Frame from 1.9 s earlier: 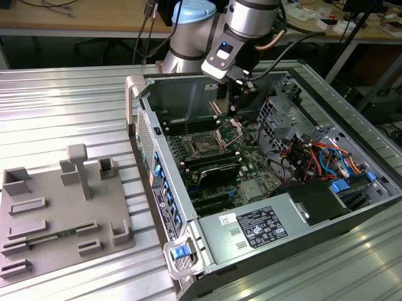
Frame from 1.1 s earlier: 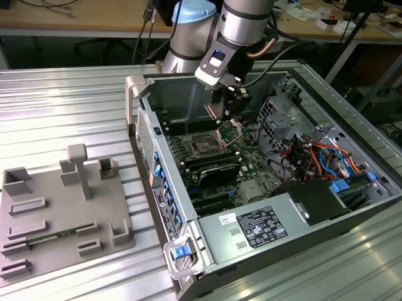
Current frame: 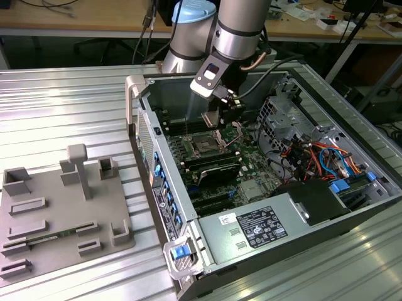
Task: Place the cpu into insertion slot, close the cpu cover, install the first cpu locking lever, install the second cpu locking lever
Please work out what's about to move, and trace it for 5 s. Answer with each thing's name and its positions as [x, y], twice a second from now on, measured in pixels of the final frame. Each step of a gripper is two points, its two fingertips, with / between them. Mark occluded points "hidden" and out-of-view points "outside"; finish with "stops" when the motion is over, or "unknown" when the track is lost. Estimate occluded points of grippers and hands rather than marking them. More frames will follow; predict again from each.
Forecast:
square silver CPU chip: [212, 119] [211, 121] [210, 124] [209, 127] [207, 130] [205, 133] [205, 136] [205, 138] stops
gripper: [222, 124]/[214, 111] [221, 127]/[213, 114] [219, 130]/[212, 117] [218, 133]/[211, 120] [216, 135]/[208, 122] [214, 138]/[207, 125] [213, 141]/[206, 128] [213, 144]/[206, 131] [213, 145]/[205, 133] stops

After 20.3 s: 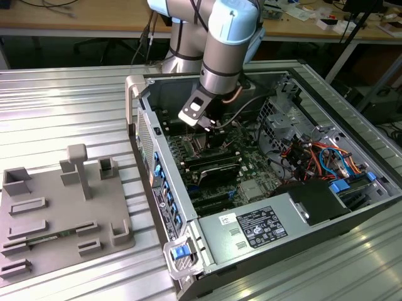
gripper: [210, 147]/[202, 130] [211, 145]/[202, 129] [210, 142]/[204, 131] [209, 136]/[207, 133] [208, 134]/[208, 134] [208, 133]/[208, 133] [208, 133]/[208, 133] [209, 133]/[208, 133] [209, 133]/[208, 133] [211, 133]/[211, 132] [213, 132]/[213, 132]

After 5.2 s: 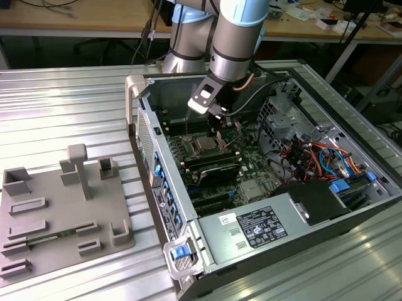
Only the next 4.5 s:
gripper: [213, 132]/[213, 132] [214, 132]/[214, 132] [215, 128]/[215, 128] [217, 125]/[217, 125] [226, 124]/[226, 123] [234, 121]/[234, 121] [238, 119]/[237, 119] [242, 117]/[242, 117] [245, 117]/[245, 117] [247, 117]/[247, 117]

